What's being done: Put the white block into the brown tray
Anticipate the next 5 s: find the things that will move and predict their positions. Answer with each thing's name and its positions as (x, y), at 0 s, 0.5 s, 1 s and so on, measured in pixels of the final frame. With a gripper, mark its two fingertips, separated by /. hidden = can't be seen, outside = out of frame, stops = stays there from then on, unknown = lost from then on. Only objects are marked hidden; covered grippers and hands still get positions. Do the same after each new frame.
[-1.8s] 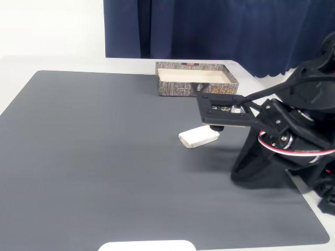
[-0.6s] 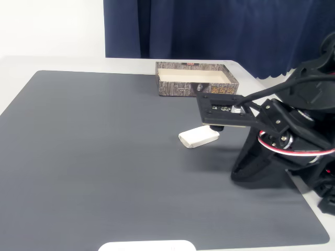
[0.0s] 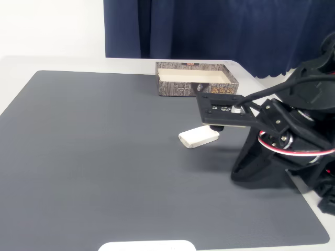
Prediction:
gripper: (247, 182)/(247, 182) (246, 178)/(246, 178) (251, 152)/(251, 152) (233, 129)/(233, 129) (216, 124)/(216, 124) (208, 125)/(208, 125) (204, 122)/(204, 122) (214, 124)/(214, 124) (207, 121)/(213, 127) (198, 119)/(213, 132) (199, 125)/(215, 138)

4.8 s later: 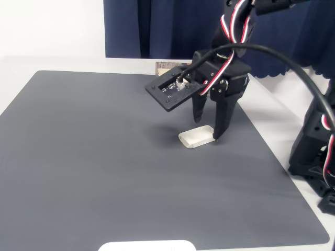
white block: (199, 136) (199, 136) (199, 136) (199, 136) (199, 136) (199, 136) (199, 136) (199, 138) (200, 139) (198, 138) (189, 118)
gripper: (197, 122)/(212, 136) (201, 129)/(217, 141) (200, 131)/(214, 142) (198, 129)/(216, 143) (192, 122)/(210, 136) (196, 126)/(214, 141) (195, 126)/(212, 141) (196, 132)/(209, 142) (200, 137)/(209, 144) (196, 137)/(204, 144) (185, 112)/(191, 120)

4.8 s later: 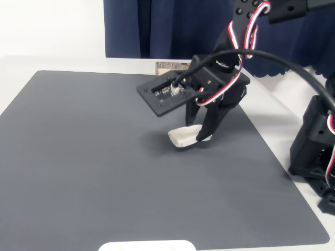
white block: (189, 135) (187, 82) (196, 57) (199, 69) (199, 77) (196, 79) (194, 81) (192, 83) stops
gripper: (189, 128)/(196, 136) (189, 75)/(192, 82) (198, 53)/(199, 59) (205, 71)/(206, 75) (195, 73)/(199, 77) (195, 77)/(198, 81) (193, 81)/(195, 86) (192, 77)/(196, 86) (188, 59)/(190, 65) (179, 60)/(179, 60) (188, 108)/(188, 108)

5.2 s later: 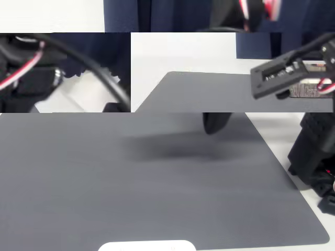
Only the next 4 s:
gripper: (208, 132)/(208, 132) (227, 175)/(227, 175) (224, 179)/(224, 179) (225, 178)/(225, 178) (240, 178)/(240, 178) stops

